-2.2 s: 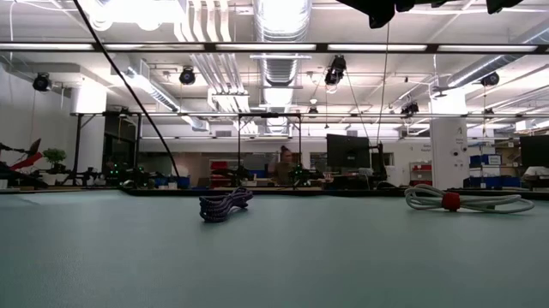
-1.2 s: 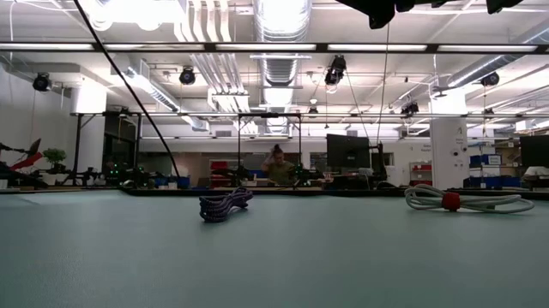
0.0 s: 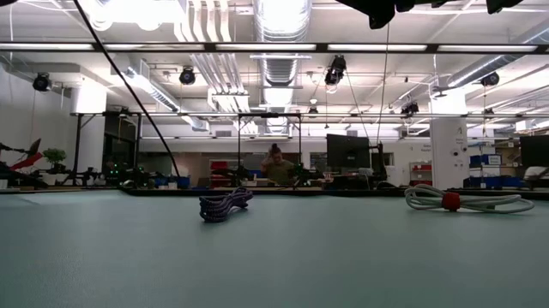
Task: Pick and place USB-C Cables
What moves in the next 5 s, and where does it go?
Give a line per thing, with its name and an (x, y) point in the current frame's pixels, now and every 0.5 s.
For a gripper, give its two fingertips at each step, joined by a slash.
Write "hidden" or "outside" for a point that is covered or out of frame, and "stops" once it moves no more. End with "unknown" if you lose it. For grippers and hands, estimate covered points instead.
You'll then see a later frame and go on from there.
robot's left gripper: outside outside outside outside outside outside outside outside (134, 41)/(136, 32) (228, 24)/(227, 20) (234, 22)/(235, 17)
robot's right gripper: outside/(326, 9) outside/(326, 9) outside/(326, 9) outside/(326, 9) outside/(326, 9) outside/(326, 9) outside/(326, 9) outside/(326, 12) (325, 79)/(328, 90) (450, 176)/(449, 174) (451, 187)/(451, 185)

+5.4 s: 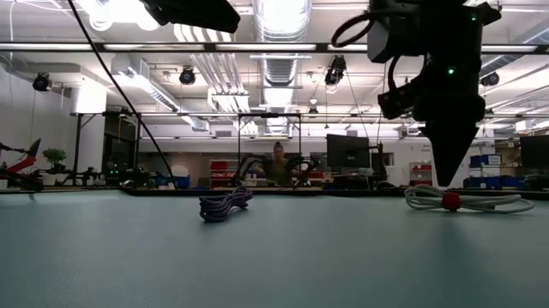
white coiled cable with red strap: (468, 199) (468, 199) (405, 157) (351, 86) (297, 14) (297, 14) (298, 14) (283, 19) hidden hidden hidden
robot's left gripper: (235, 23)/(237, 16) (244, 4)/outside outside outside outside outside outside (295, 0)/outside outside outside outside
robot's right gripper: (434, 195)/(436, 192) (438, 227)/(436, 221) (358, 157)/(358, 157) (311, 7)/(310, 10) (292, 1)/(291, 4) outside outside/(290, 0) outside/(289, 2) outside outside outside

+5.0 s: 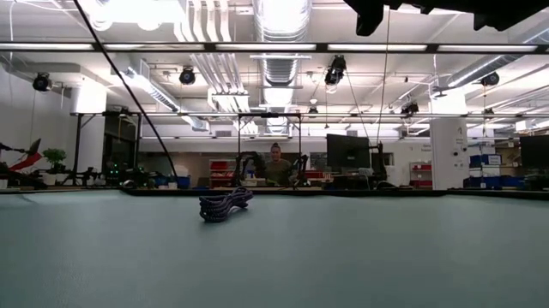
robot's left gripper: outside outside outside outside outside outside outside outside outside (205, 20)/outside (233, 112)/(243, 101)
robot's right gripper: outside outside outside/(312, 1) outside/(312, 4) outside/(311, 5) outside/(312, 6) outside/(311, 6) outside/(312, 17) (325, 40)/(321, 63) (345, 33)/(338, 59) (348, 27)/(340, 54)

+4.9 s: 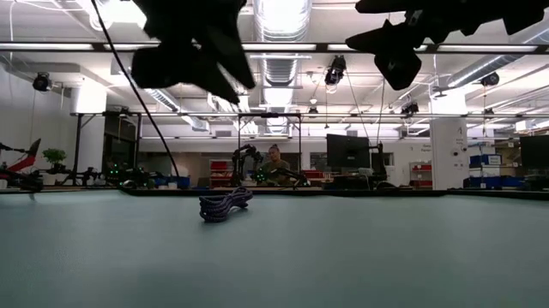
purple braided coiled cable: (226, 205) (226, 205) (226, 205) (226, 205) (221, 205) (201, 204) (210, 127) hidden hidden hidden hidden
robot's left gripper: (238, 95)/(249, 82) (240, 128)/(251, 121) (250, 170)/(263, 168) (244, 176)/(256, 175) (233, 187)/(245, 185) (222, 201)/(223, 201) (239, 109)/(240, 108) outside outside outside outside
robot's right gripper: (347, 29)/(340, 55) (348, 18)/(339, 45) (352, 6)/(342, 32) (352, 1)/(342, 27) (351, 3)/(341, 28) (351, 4)/(341, 28) (343, 25)/(335, 42) (334, 40)/(326, 51) (334, 40)/(326, 49) (328, 37)/(320, 44) outside/(327, 6)

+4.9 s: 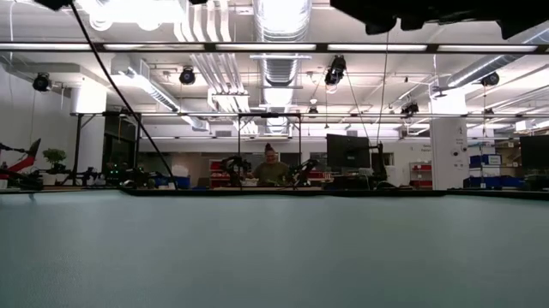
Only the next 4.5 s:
robot's right gripper: (334, 10)/(324, 16) outside outside outside stops

